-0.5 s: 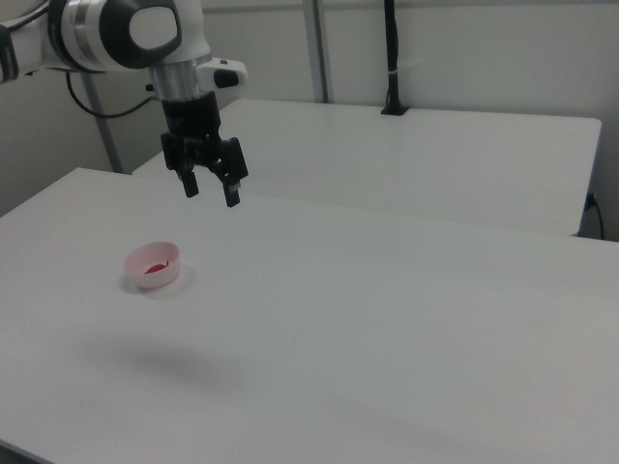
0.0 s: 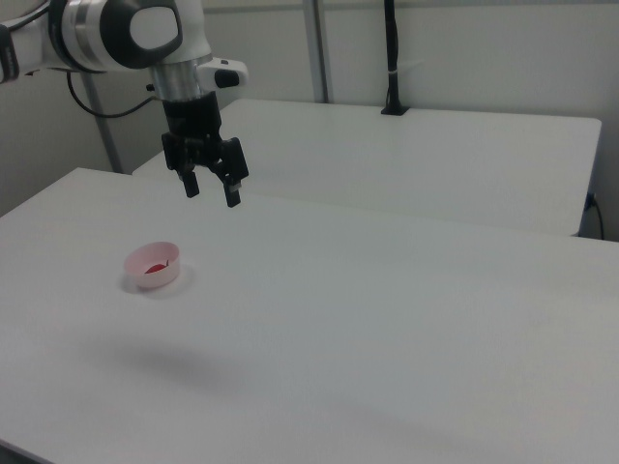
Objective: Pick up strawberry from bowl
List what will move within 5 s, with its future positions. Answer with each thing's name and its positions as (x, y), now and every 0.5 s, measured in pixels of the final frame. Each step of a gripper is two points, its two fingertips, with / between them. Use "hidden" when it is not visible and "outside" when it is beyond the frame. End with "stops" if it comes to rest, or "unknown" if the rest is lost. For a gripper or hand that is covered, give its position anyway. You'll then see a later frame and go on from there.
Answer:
gripper: (235, 205)/(197, 197) (235, 205)/(197, 197) (235, 205)/(197, 197) (230, 206)/(192, 199) (201, 209)/(164, 205) (171, 220)/(146, 212) (164, 252)/(148, 241) (166, 258)/(152, 248) (166, 267)/(154, 258) (157, 280)/(145, 272) (156, 279)/(148, 273)

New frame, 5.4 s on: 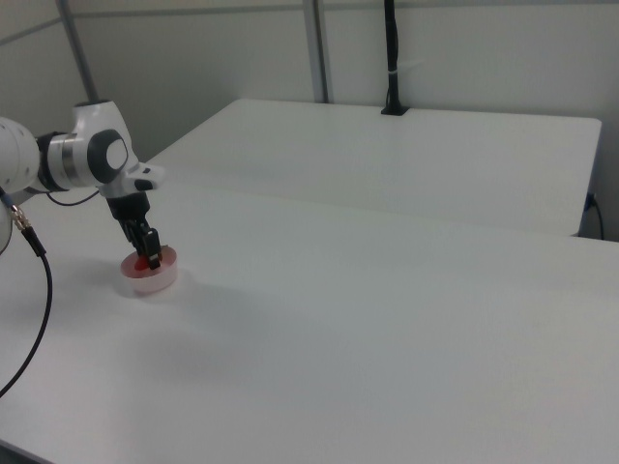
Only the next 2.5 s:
red strawberry: (146, 261) (179, 245) (237, 268) (264, 281) (266, 283) (267, 285)
gripper: (156, 268)/(148, 262) (187, 252)/(174, 248) (260, 268)/(245, 266) (278, 292)/(262, 290) (281, 248)/(249, 247) (235, 203)/(199, 198)

